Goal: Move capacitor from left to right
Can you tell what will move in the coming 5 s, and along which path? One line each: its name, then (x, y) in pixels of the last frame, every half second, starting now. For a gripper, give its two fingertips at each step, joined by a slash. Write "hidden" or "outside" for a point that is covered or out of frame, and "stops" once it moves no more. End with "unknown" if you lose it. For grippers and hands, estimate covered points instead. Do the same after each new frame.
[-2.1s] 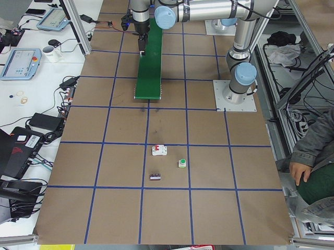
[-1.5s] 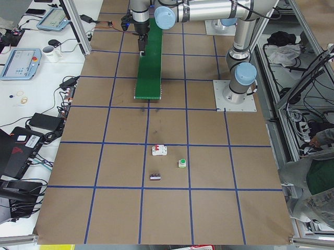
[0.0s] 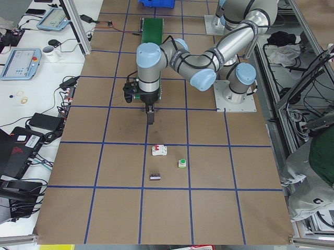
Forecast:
robot's left gripper: (150, 122)/(149, 108) (158, 157)/(159, 141) (159, 179)/(161, 162) (158, 186)/(159, 169) (159, 186)/(159, 169) (161, 183)/(161, 167) (161, 184)/(161, 167) (158, 183)/(158, 167) (157, 184)/(157, 169) stops
robot's right gripper: (150, 1)/outside outside outside outside outside outside stops

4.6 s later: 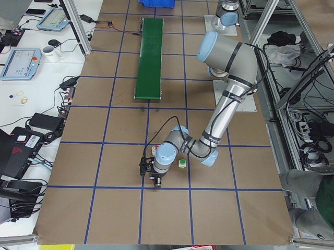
dark cylindrical capacitor: (155, 177) (155, 177) (155, 177) (155, 177) (148, 157) (142, 135) (138, 109) (135, 85) (138, 83) (141, 81) (143, 82)
robot's left gripper: (157, 185)/(157, 171) (156, 184)/(157, 171) (156, 183)/(156, 173) (156, 181)/(156, 175) (149, 167)/(150, 161) (139, 134)/(139, 129) (132, 107)/(131, 103) (137, 87)/(136, 83) (141, 81)/(140, 77) (143, 83)/(142, 79) (144, 86)/(143, 82)

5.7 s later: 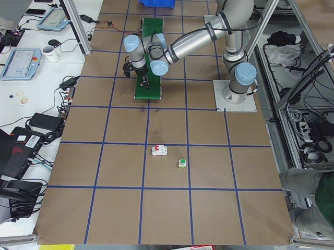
dark cylindrical capacitor: (145, 85) (145, 80) (145, 75) (146, 70) (146, 66) (147, 61) (147, 57) (147, 53) (148, 50) (148, 46) (148, 42)
robot's left gripper: (147, 88)/(146, 82) (146, 82)/(144, 71) (143, 77)/(141, 66) (142, 73)/(139, 62) (142, 65)/(140, 54) (141, 59)/(141, 49) (144, 55)/(144, 46) (144, 54)/(142, 44) (138, 52)/(136, 42) (142, 51)/(140, 40) (145, 49)/(144, 38)
robot's right gripper: outside outside outside outside outside (150, 4)/outside (151, 11)/(150, 5) (152, 16)/(152, 11) (152, 19)/(152, 13) (152, 20)/(152, 15) (152, 22)/(151, 17)

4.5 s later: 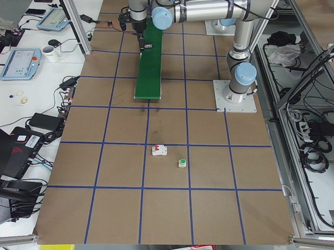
dark cylindrical capacitor: (148, 46) (148, 43) (149, 39) (149, 36) (149, 32) (150, 30) (150, 27) (150, 24) hidden hidden hidden
robot's right gripper: (152, 20)/(152, 15) (152, 22)/(151, 17) (149, 24)/(149, 19) (150, 25)/(150, 20) (150, 25)/(150, 21) (150, 27)/(150, 23) (149, 28)/(149, 25) (151, 26)/(151, 25) (150, 16)/(150, 14) outside outside

